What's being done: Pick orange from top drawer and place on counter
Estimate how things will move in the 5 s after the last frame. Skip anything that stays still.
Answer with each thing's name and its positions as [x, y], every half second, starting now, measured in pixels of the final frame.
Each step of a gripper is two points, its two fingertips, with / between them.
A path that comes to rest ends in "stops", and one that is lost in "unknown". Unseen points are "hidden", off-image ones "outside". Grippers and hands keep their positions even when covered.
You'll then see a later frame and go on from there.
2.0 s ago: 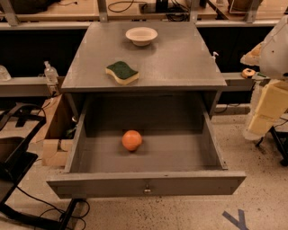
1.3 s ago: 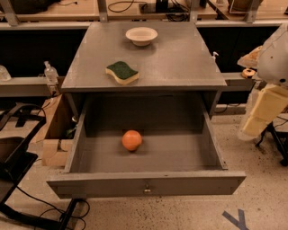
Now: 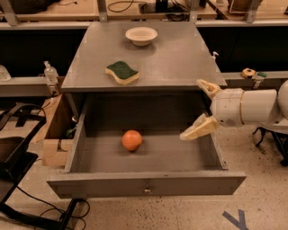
orange: [132, 140] [132, 140] [132, 140] [132, 140] [132, 140] [132, 140] [132, 140] [130, 142] [128, 144] [139, 127] [155, 104]
robot gripper: [181, 137]/[198, 82] [177, 140]/[192, 87] [162, 147]/[173, 102] [149, 149]/[158, 108] [138, 155]/[146, 114] [130, 158]/[138, 119] [124, 158]/[130, 125] [122, 155]/[126, 129] [120, 152]/[122, 133] [130, 136]/[133, 115] [145, 113]/[148, 93]

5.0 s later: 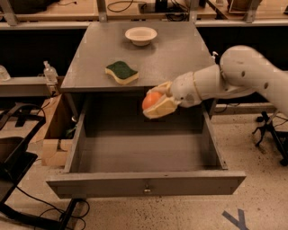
orange: [155, 104] [169, 72] [175, 53] [178, 44] [177, 41] [174, 38] [171, 35] [174, 42] [176, 50] [173, 53] [172, 53]
robot gripper: [145, 113]/[148, 93] [158, 79]/[163, 59] [163, 60]/[170, 41] [166, 50]/[175, 32] [164, 46]/[174, 30] [161, 40]/[172, 27] [158, 37]/[170, 26] [162, 43]/[173, 33] [163, 50]/[175, 40] [162, 53]/[172, 44] [160, 53]/[171, 44]

